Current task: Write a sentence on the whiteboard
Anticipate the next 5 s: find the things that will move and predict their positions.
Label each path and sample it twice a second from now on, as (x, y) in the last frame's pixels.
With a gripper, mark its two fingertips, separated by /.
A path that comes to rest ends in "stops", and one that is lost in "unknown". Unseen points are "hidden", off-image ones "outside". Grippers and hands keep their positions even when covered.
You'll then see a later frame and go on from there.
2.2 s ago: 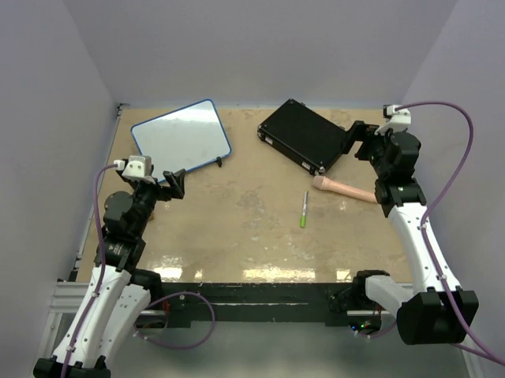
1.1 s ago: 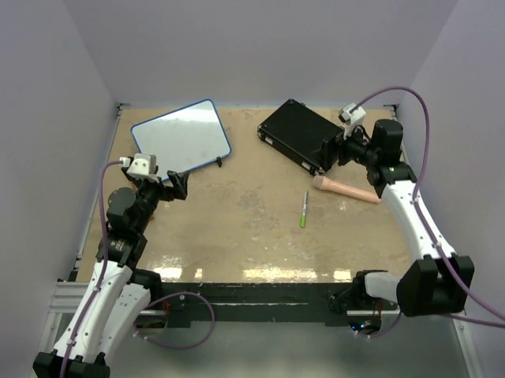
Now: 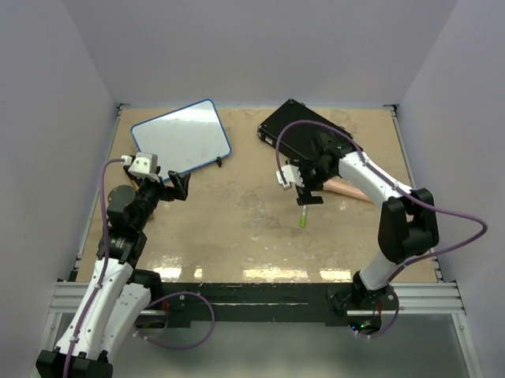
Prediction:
white marker: (305, 206) (304, 206) (303, 206) (302, 206) (292, 207) (277, 200) (269, 195) (265, 197) (263, 200) (260, 205) (259, 204)
green marker cap: (303, 222) (303, 222) (302, 222) (302, 221) (285, 217) (264, 202) (255, 192) (251, 193) (250, 196) (244, 201) (238, 204)
robot's left gripper: (160, 167)/(189, 173) (160, 167)/(188, 172) (162, 167)/(190, 173) (162, 167)/(190, 173) (165, 166)/(193, 174) (198, 177)/(216, 185) (233, 204)/(248, 204) (241, 193)/(253, 191) (250, 193)/(252, 192) (244, 201)/(246, 201) (237, 203)/(238, 205)
robot's right gripper: (302, 203)/(294, 178) (298, 180)/(298, 150) (308, 200)/(294, 177) (308, 203)/(294, 189) (302, 201)/(300, 199) (291, 203)/(290, 201) (282, 200)/(282, 197) (277, 203)/(277, 201) (276, 203)/(276, 201) (286, 220)/(280, 194) (280, 223)/(268, 195)

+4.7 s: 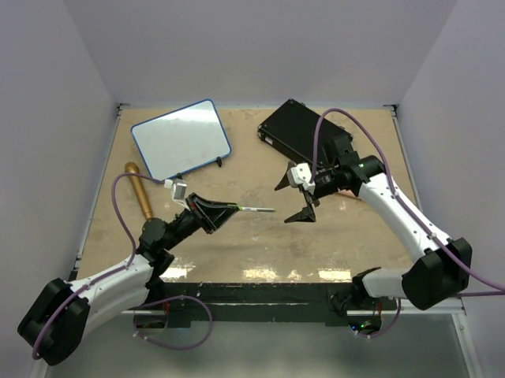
white marker: (256, 209) (261, 200) (266, 193) (268, 195) (271, 198) (272, 199) (273, 200) (273, 201) (268, 211) (267, 205) (266, 198)
green marker cap: (235, 207) (240, 200) (245, 194) (249, 197) (252, 200) (254, 202) (255, 203) (255, 204) (250, 214) (247, 210) (248, 203)
robot's left gripper: (236, 205)/(237, 206) (241, 197)/(242, 199) (248, 190)/(249, 192) (246, 189)/(252, 199) (250, 183)/(262, 204) (262, 200)/(269, 215) (259, 201)/(262, 211) (261, 205)/(262, 207) (258, 213)/(258, 215) (253, 208)/(253, 210) (254, 203)/(254, 206)
robot's right gripper: (285, 220)/(275, 190) (277, 221)/(264, 196) (274, 214)/(267, 202) (270, 205)/(269, 203) (276, 205)/(276, 202) (278, 205)/(277, 202) (277, 207)/(276, 204) (276, 208)/(276, 205) (279, 220)/(272, 195) (271, 213)/(264, 192) (264, 205)/(262, 189)

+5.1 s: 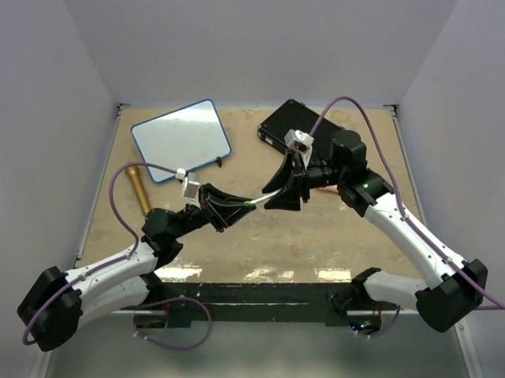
white marker: (266, 197) (266, 195) (267, 193) (266, 196) (266, 199) (283, 185) (299, 172) (309, 164) (309, 164) (310, 165) (308, 168)
green marker cap: (249, 202) (249, 200) (249, 199) (249, 201) (246, 206) hidden hidden hidden (276, 197) (283, 205) (283, 205)
robot's left gripper: (254, 202)/(255, 204) (256, 198)/(257, 201) (256, 198)/(257, 201) (256, 200)/(256, 203) (246, 203)/(247, 207) (234, 199)/(235, 201) (263, 195)/(265, 195) (275, 180)/(277, 180) (269, 183)/(276, 182) (240, 156)/(256, 159) (118, 141)/(142, 133)
robot's right gripper: (264, 205)/(262, 191) (263, 207)/(261, 196) (262, 204)/(260, 195) (261, 200)/(260, 197) (269, 198)/(269, 196) (289, 173)/(289, 171) (303, 168)/(304, 166) (309, 165)/(310, 163) (310, 165)/(310, 163) (311, 165)/(311, 163) (309, 170)/(309, 168)

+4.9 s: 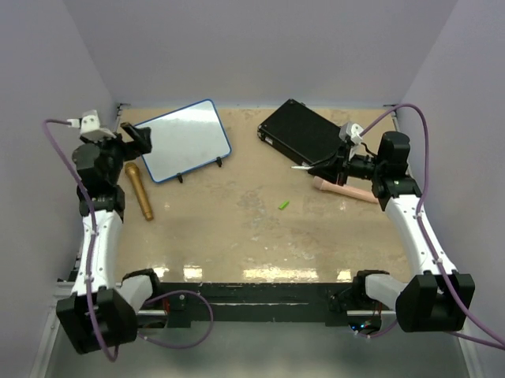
blue-framed whiteboard: (181, 140) (181, 140) (181, 140) (182, 139) (177, 120) (194, 112) (223, 146) (237, 154) (241, 160) (251, 175) (265, 190)
white marker: (309, 168) (306, 171) (307, 172) (307, 172) (307, 173) (310, 172) (317, 161) (316, 155) (317, 163) (307, 175) (298, 187)
robot's left gripper: (124, 136)/(151, 129) (127, 154)/(143, 145) (138, 149)/(149, 144) (149, 144)/(150, 143) (149, 132)/(149, 132) (167, 120)/(167, 121) (189, 158)/(189, 158) (201, 160)/(201, 160) (204, 169)/(205, 169) (212, 180)/(212, 180) (233, 194)/(234, 195)
robot's right gripper: (309, 168)/(310, 167) (307, 172)/(308, 170) (307, 174)/(307, 172) (307, 174)/(307, 172) (307, 175)/(307, 173) (309, 173)/(310, 171) (319, 161)/(319, 159) (318, 152)/(319, 150) (317, 166)/(318, 164) (314, 173)/(314, 170) (299, 187)/(299, 184)

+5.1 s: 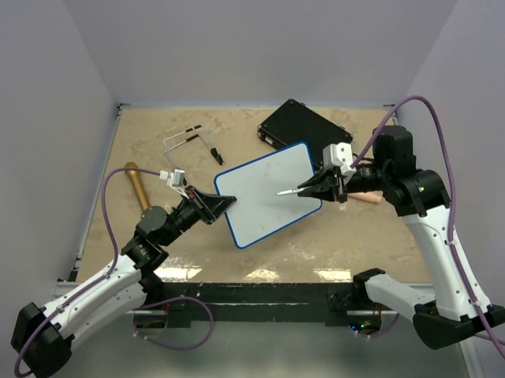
white marker: (296, 191) (297, 201) (303, 199) (304, 201) (302, 202) (301, 203) (299, 203) (293, 199) (288, 194) (284, 190) (282, 186)
robot's right gripper: (298, 191)/(298, 188) (298, 202)/(298, 198) (305, 197)/(305, 194) (305, 202)/(305, 199) (303, 202)/(303, 200) (302, 205)/(302, 202) (301, 205)/(301, 202) (298, 200)/(297, 197) (287, 194)/(287, 191) (283, 191)/(283, 188) (284, 186)/(283, 183)

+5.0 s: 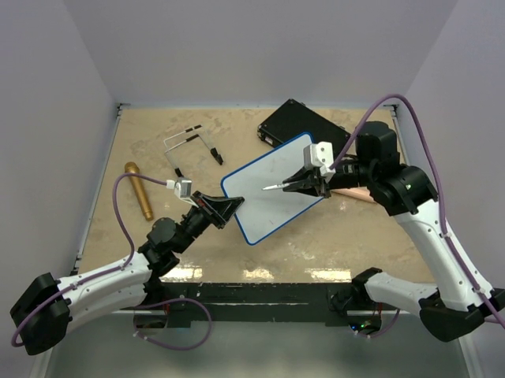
white marker: (282, 186) (276, 183) (269, 181) (264, 179) (265, 182) (266, 182) (267, 177) (267, 176) (268, 182) (269, 188) (271, 194)
robot's right gripper: (284, 185)/(284, 182) (274, 190)/(274, 187) (266, 180)/(266, 177) (264, 180)/(264, 177) (264, 181)/(265, 178) (267, 184)/(267, 181) (266, 175)/(267, 172) (266, 176)/(266, 173) (266, 182)/(267, 179) (268, 187)/(268, 184) (270, 193)/(271, 190)

